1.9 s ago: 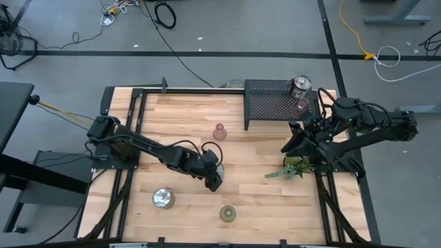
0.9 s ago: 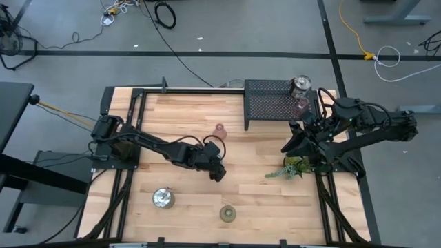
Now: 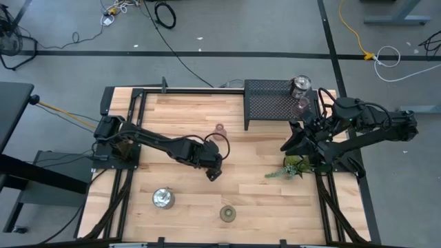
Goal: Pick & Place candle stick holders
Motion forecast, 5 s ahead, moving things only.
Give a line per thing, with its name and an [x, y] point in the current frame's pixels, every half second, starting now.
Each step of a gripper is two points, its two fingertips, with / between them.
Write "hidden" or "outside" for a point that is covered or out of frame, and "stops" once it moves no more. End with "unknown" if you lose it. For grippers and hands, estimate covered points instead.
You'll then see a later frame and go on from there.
robot's left gripper: [206, 155]/[215, 167] [209, 158]/[219, 169] [210, 159]/[218, 171] [213, 160]/[219, 174] [214, 160]/[217, 175] [215, 160]/[218, 175] [219, 159]/[222, 174] stops

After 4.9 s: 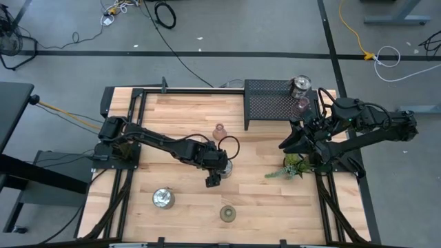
orange can with silver lid: [223, 169] [224, 168] [226, 165] [229, 157] [233, 149] [237, 114] [246, 91] [247, 94] [245, 99] [245, 103] [245, 103]
robot's left gripper: [218, 157]/[221, 176] [222, 158]/[225, 175] [226, 160]/[228, 178] [226, 159]/[228, 174] [226, 149]/[230, 166] [234, 94]/[240, 111] [248, 81]/[252, 95] [246, 83]/[248, 99] [244, 88]/[245, 103] [245, 95]/[245, 111] [245, 95]/[245, 111]
robot's right gripper: [283, 151]/[280, 148] [283, 151]/[280, 148] [283, 152]/[280, 148] [283, 152]/[280, 148] [283, 152]/[280, 148] [281, 147]/[278, 143] [273, 127]/[273, 124] [258, 115]/[261, 109] [250, 114]/[260, 101] [240, 113]/[251, 100] [238, 110]/[250, 97]

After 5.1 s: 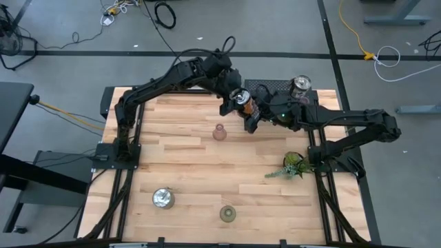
orange can with silver lid: [245, 103] [242, 101] [244, 100] [252, 97] [266, 88] [280, 81] stops
robot's left gripper: [244, 95]/[245, 111] [244, 95]/[244, 110] [244, 94]/[245, 109] [245, 85]/[247, 101] [230, 63]/[237, 77] [214, 62]/[222, 76] stops
robot's right gripper: [237, 111]/[248, 98] [233, 108]/[245, 96] [235, 108]/[245, 97] [242, 105]/[252, 95] [264, 95]/[277, 88] [269, 84]/[283, 82] [276, 85]/[289, 85] [275, 83]/[287, 82] [273, 83]/[289, 82] [274, 82]/[287, 81] [274, 79]/[288, 77]

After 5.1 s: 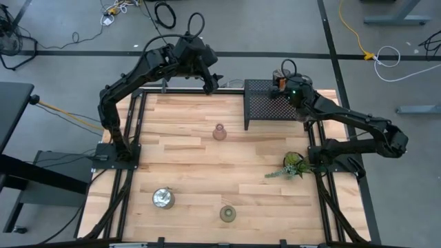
robot's left gripper: [215, 62]/[222, 77] [215, 63]/[222, 77] [216, 64]/[223, 78] [216, 64]/[223, 78] [216, 64]/[223, 78] [217, 65]/[223, 79] [215, 70]/[221, 84] [196, 111]/[201, 124] [177, 165]/[187, 176] [151, 201]/[162, 209] [147, 212]/[158, 220]
robot's right gripper: [274, 81]/[289, 79] [276, 80]/[290, 78] [274, 80]/[288, 77] [275, 80]/[290, 78] [277, 78]/[294, 78] [274, 76]/[291, 73] [265, 96]/[275, 83] [268, 124]/[274, 107] [270, 129]/[273, 112] stops

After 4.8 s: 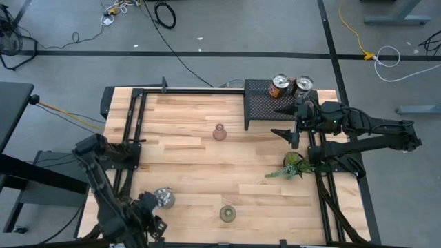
silver can: [163, 198] [163, 198] [163, 198] [174, 190] [181, 176] [186, 168] stops
robot's left gripper: [146, 210]/[157, 218] [147, 214]/[158, 222] [152, 211]/[163, 218] [167, 195]/[177, 201] [172, 179]/[183, 184] [176, 171]/[187, 176] [179, 168]/[191, 175] [168, 169]/[177, 179] [164, 169]/[169, 180] [168, 164]/[174, 179] [171, 160]/[178, 174]

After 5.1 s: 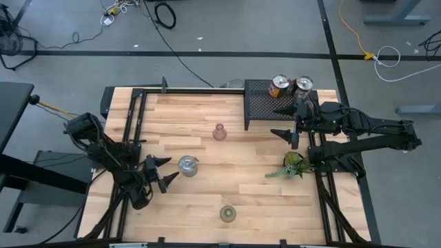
silver can: [188, 166] [188, 166] [190, 166] [196, 168] [202, 167] [208, 163] [221, 161] [238, 134] [238, 106] [246, 88] [258, 85]
robot's left gripper: [172, 159]/[179, 173] [176, 160]/[184, 173] [182, 162]/[189, 177] [193, 160]/[198, 176] [200, 160]/[203, 173] [206, 156]/[207, 168] [220, 153]/[219, 167] [236, 127]/[239, 143] [233, 97]/[239, 112] [239, 83]/[244, 96] [256, 78]/[260, 91]
robot's right gripper: [270, 129]/[273, 112] [270, 129]/[273, 112] [270, 129]/[273, 112] [270, 129]/[273, 112] [270, 129]/[273, 112] [270, 129]/[273, 112] [269, 129]/[273, 111] [265, 120]/[268, 104] [259, 119]/[263, 105] stops

